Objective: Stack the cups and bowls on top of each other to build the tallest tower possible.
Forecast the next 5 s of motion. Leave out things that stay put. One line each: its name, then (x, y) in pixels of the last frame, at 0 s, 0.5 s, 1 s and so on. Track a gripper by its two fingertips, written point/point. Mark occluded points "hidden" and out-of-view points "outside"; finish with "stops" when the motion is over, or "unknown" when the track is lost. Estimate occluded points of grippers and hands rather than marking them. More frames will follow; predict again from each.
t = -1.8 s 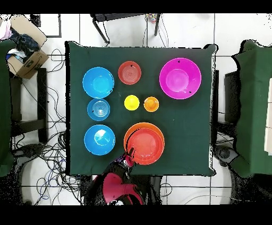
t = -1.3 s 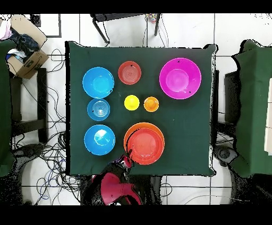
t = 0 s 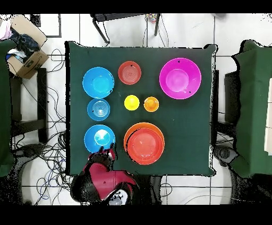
gripper: (104, 146)/(112, 144) (101, 147)/(108, 145) (101, 150)/(108, 147) (102, 150)/(110, 147) (109, 152)/(116, 150) (114, 152)/(122, 151) (116, 147)/(124, 146) (115, 140)/(123, 140) (112, 138)/(120, 138) (110, 139)/(118, 139) (108, 143)/(116, 143)

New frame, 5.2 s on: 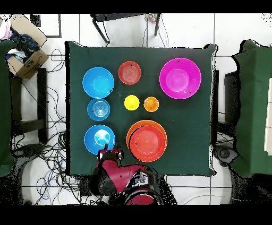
blue bowl: (99, 140) (99, 140) (100, 140) (101, 141) (101, 140) (102, 139) (102, 139) (100, 139) (99, 139) (98, 140) (94, 142)
gripper: (108, 144)/(116, 144) (109, 147)/(116, 147) (110, 148)/(117, 148) (109, 148)/(117, 148) (109, 148)/(117, 148) (108, 147)/(116, 147) (109, 145)/(117, 144) (112, 141)/(113, 141) (112, 136)/(112, 136) (112, 135)/(112, 135) (109, 137)/(109, 137)

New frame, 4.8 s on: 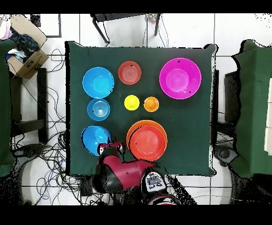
blue bowl: (96, 141) (91, 144) (88, 148) (97, 150) (113, 157) (128, 165) (138, 171) (143, 172) (145, 166) (148, 159) (150, 158)
gripper: (111, 137)/(111, 137) (105, 138)/(105, 138) (104, 141)/(104, 141) (114, 143)/(114, 143) (130, 150)/(130, 150) (144, 159)/(144, 159) (153, 164)/(153, 164) (156, 164)/(156, 164) (159, 156)/(159, 156) (162, 149)/(162, 149) (162, 148)/(162, 148)

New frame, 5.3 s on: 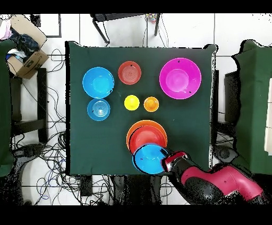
blue bowl: (150, 159) (150, 159) (149, 159) (151, 157) (153, 154) (151, 153) (149, 152) (148, 152) (148, 152) (148, 152) (144, 150)
large red bowl: (148, 144) (150, 151) (150, 151) (152, 150) (154, 148) (152, 150) (150, 150) (152, 150) (152, 150) (152, 150) (148, 150)
gripper: (163, 149)/(163, 149) (160, 149)/(160, 149) (159, 148)/(159, 148) (162, 147)/(162, 147) (166, 144)/(166, 144) (163, 142)/(163, 142) (160, 142)/(160, 142) (160, 142)/(160, 142) (160, 142)/(160, 142) (160, 142)/(160, 142) (157, 139)/(157, 139)

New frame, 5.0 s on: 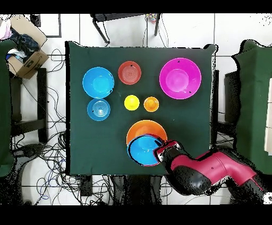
blue bowl: (144, 150) (140, 148) (140, 148) (141, 145) (144, 142) (146, 141) (146, 142) (146, 142) (147, 145) (147, 147) (147, 148)
large red bowl: (148, 150) (147, 150) (147, 150) (148, 150) (148, 150) (148, 150) (148, 150) (148, 150) (148, 148) (149, 147) (149, 145)
gripper: (157, 139)/(157, 139) (152, 136)/(152, 136) (152, 136)/(152, 136) (155, 134)/(155, 134) (158, 131)/(158, 131) (160, 131)/(160, 131) (160, 131)/(160, 131) (160, 132)/(160, 132) (160, 136)/(160, 136) (159, 138)/(159, 138) (160, 138)/(160, 138)

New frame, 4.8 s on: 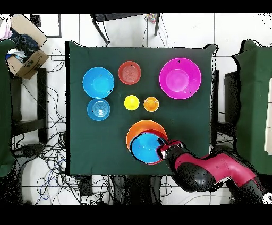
blue bowl: (147, 148) (147, 148) (146, 147) (143, 144) (140, 142) (141, 137) (143, 132) stops
large red bowl: (150, 147) (149, 144) (148, 145) (145, 144) (142, 143) (142, 139) (143, 136) stops
gripper: (160, 138)/(160, 138) (160, 138)/(160, 138) (159, 138)/(160, 138) (156, 140)/(164, 137) (156, 140)/(163, 137) (155, 139)/(163, 136) (156, 139)/(163, 137) (156, 139)/(163, 137) (153, 138)/(161, 135) (155, 134)/(163, 131) (149, 129)/(157, 125)

